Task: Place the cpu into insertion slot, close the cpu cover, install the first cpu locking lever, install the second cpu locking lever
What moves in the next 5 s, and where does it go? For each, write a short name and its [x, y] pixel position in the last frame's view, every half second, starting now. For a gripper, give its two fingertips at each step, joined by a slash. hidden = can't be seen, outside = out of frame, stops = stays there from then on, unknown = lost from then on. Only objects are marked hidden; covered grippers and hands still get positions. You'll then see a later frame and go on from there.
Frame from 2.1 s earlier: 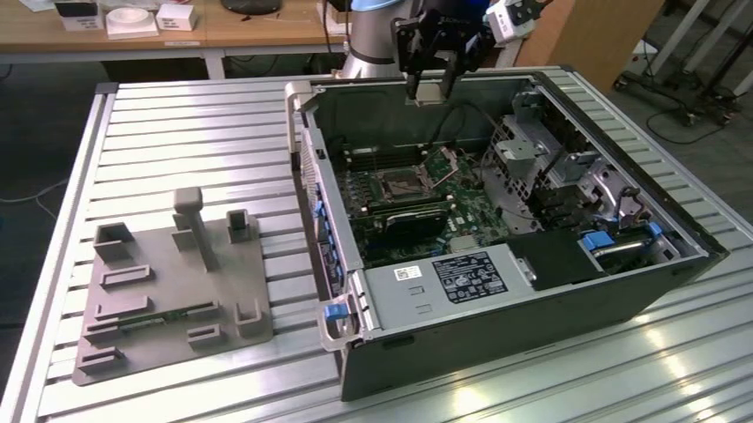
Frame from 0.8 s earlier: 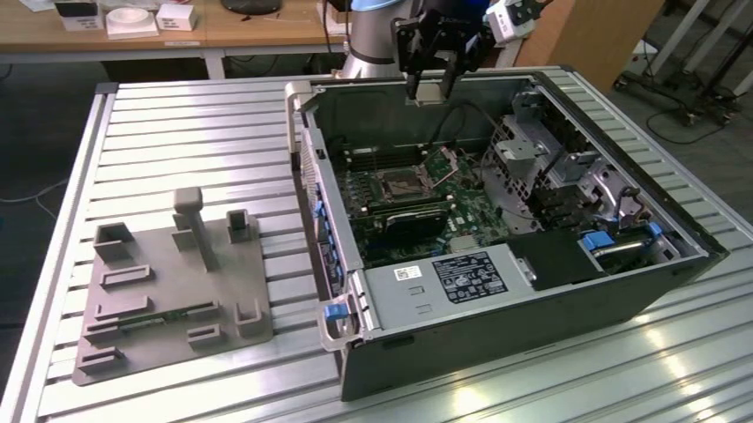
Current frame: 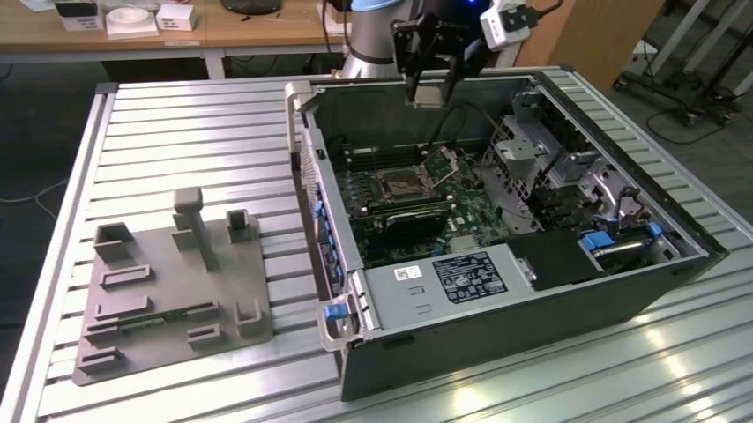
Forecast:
square silver CPU: [428, 98] [426, 103] [424, 109] [421, 115] [420, 121] [419, 125] [418, 130] [417, 135] [416, 139] [415, 143] [413, 145]
gripper: [441, 104]/[412, 103] [439, 110]/[410, 108] [437, 115]/[408, 114] [435, 121]/[406, 120] [433, 126]/[405, 125] [432, 131]/[404, 130] [432, 136]/[404, 134] [432, 140]/[404, 137] [431, 145]/[404, 140] [431, 149]/[404, 143] [428, 151]/[401, 145]

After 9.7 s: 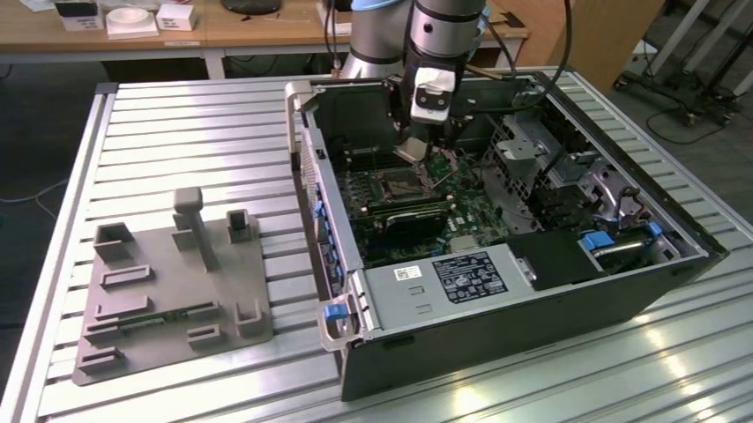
square silver CPU: [412, 150] [412, 152] [412, 153] [411, 154] [411, 154] [411, 155] [410, 157] [409, 159] [408, 162] stops
gripper: [428, 161]/[405, 148] [428, 162]/[405, 148] [427, 164]/[406, 149] [427, 166]/[407, 150] [426, 166]/[408, 150] [426, 168]/[408, 151] [424, 171]/[408, 153] [422, 172]/[407, 155] [421, 175]/[407, 158] stops

